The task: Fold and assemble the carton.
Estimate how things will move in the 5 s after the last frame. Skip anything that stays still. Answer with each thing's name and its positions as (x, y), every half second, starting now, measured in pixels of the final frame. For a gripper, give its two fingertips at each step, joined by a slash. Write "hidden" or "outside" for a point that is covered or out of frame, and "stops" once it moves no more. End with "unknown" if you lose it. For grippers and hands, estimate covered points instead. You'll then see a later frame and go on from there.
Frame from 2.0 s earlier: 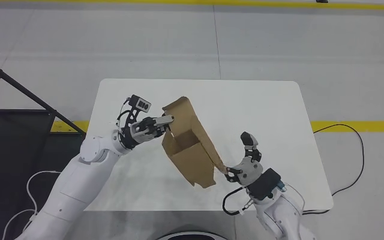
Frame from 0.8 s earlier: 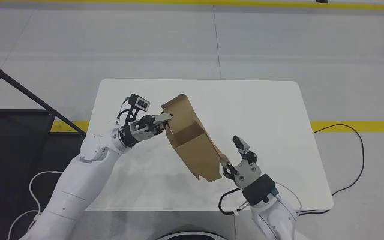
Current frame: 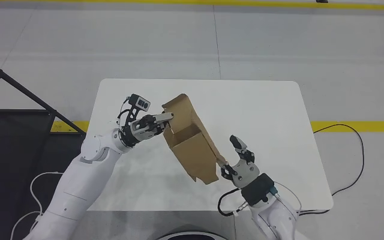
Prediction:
brown cardboard carton: (191, 141) (195, 139) (198, 137) (199, 136) (194, 139) (189, 140) (195, 137) (199, 134) (201, 134) (202, 134) (206, 134)
robot's left gripper: (174, 114)/(174, 114) (174, 114)/(173, 113) (174, 115)/(174, 114) (174, 115)/(174, 115) (174, 115)/(174, 114) (174, 113)/(174, 113) (175, 115)/(175, 114) (175, 115)/(174, 115) (175, 117)/(175, 117) (176, 118)/(176, 118) (178, 126)/(156, 114)
robot's right gripper: (210, 154)/(235, 134) (211, 157)/(235, 135) (216, 147)/(227, 138) (222, 142)/(226, 139) (212, 151)/(227, 139) (207, 163)/(223, 142) (216, 149)/(226, 140) (220, 148)/(227, 141) (224, 144)/(225, 144) (226, 143)/(227, 143) (232, 144)/(232, 143)

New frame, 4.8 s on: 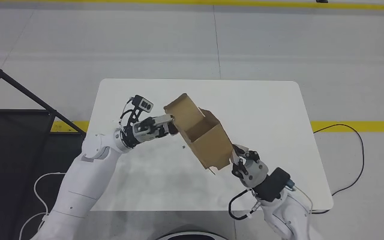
brown cardboard carton: (204, 134) (209, 134) (210, 136) (210, 136) (210, 135) (211, 135) (212, 136) (212, 137) (213, 138) stops
robot's left gripper: (181, 122)/(169, 115) (171, 128)/(144, 121) (172, 136)/(144, 140) (173, 137)/(145, 144) (176, 131)/(156, 146) (178, 133)/(167, 167) (178, 132)/(168, 165) (180, 132)/(170, 168) (178, 130)/(166, 166) (177, 129)/(166, 165) (177, 132)/(163, 164)
robot's right gripper: (228, 144)/(229, 143) (232, 145)/(233, 144) (233, 147)/(233, 147) (232, 148)/(232, 147) (235, 149)/(235, 148) (232, 151)/(232, 150) (232, 150)/(232, 150) (234, 159)/(235, 159) (235, 159)/(236, 159) (234, 162)/(235, 162) (231, 166)/(231, 166)

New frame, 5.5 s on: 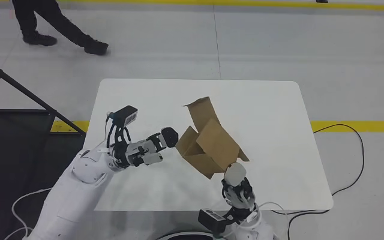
brown cardboard carton: (209, 142) (204, 147) (199, 151) (194, 155) (191, 159) (189, 163) (187, 164) (186, 168) (187, 166) stops
robot's left gripper: (177, 132)/(158, 160) (164, 121)/(154, 175) (170, 128)/(169, 186) (170, 133)/(163, 186) (170, 143)/(160, 192) (168, 152)/(154, 199) (168, 157)/(153, 202) (172, 162)/(157, 205) (175, 160)/(164, 193) (173, 151)/(162, 184) (178, 158)/(166, 193)
robot's right gripper: (228, 165)/(228, 165) (227, 163)/(228, 163) (218, 165)/(218, 165) (216, 165)/(216, 165) (209, 171)/(209, 170) (210, 169)/(211, 169) (208, 171)/(208, 170) (205, 171)/(205, 171) (207, 169)/(207, 169) stops

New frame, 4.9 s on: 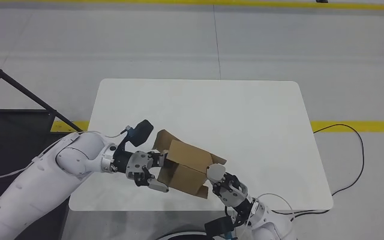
brown cardboard carton: (188, 164) (189, 163) (189, 162) (188, 159) (184, 154) (179, 149) (180, 148) (181, 148) (184, 145) (185, 141) (186, 141)
robot's left gripper: (176, 157)/(165, 193) (183, 162)/(176, 184) (186, 165)/(182, 180) (185, 170)/(185, 170) (183, 162)/(183, 162) (176, 156)/(175, 157) (176, 156)/(175, 157) (176, 156)/(176, 157) (178, 152)/(178, 152) (181, 144)/(181, 144) (182, 145)/(182, 146)
robot's right gripper: (206, 168)/(206, 168) (207, 166)/(207, 166) (206, 166)/(207, 165) (207, 165)/(207, 165) (206, 172)/(240, 157) (227, 170)/(280, 161) (227, 170)/(280, 161) (227, 170)/(280, 161) (228, 171)/(279, 151) (240, 169)/(275, 138) (237, 168)/(267, 138)

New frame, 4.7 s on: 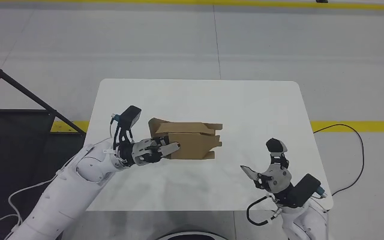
brown cardboard carton: (184, 140) (187, 142) (186, 145) (186, 148) (188, 150) stops
robot's left gripper: (180, 143)/(180, 144) (181, 144)/(181, 145) (177, 148)/(177, 149) (179, 150)/(179, 150) (181, 152)/(181, 153) stops
robot's right gripper: (241, 168)/(275, 138) (236, 177)/(253, 141) (244, 171)/(245, 138) (241, 169)/(240, 139) (251, 190)/(234, 151) (249, 193)/(234, 155) (238, 181)/(225, 150) (231, 184)/(220, 151) (238, 201)/(220, 159) (231, 213)/(216, 163) (204, 209)/(209, 156)

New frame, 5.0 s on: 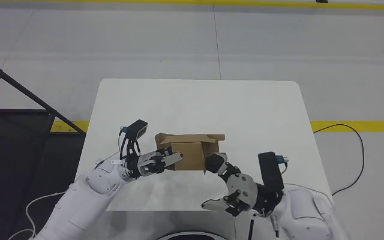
brown cardboard carton: (188, 151) (182, 152) (182, 152) (185, 152) (189, 152) (191, 153) (192, 154) (194, 155) (194, 156) (194, 160) (194, 163)
robot's left gripper: (183, 154)/(183, 154) (183, 154)/(183, 154) (183, 154)/(183, 154) (183, 154)/(183, 154) (185, 153)/(185, 154) (186, 154)/(186, 154) (188, 156)/(188, 156) (190, 157)/(190, 158) (191, 160)/(191, 160) stops
robot's right gripper: (204, 209)/(209, 156) (181, 202)/(199, 152) (174, 205)/(194, 154) (184, 211)/(201, 155) (225, 207)/(231, 157) (224, 205)/(227, 161) (217, 205)/(220, 160) (214, 207)/(216, 161) (209, 216)/(211, 165) (207, 217)/(210, 165) (202, 215)/(205, 164)

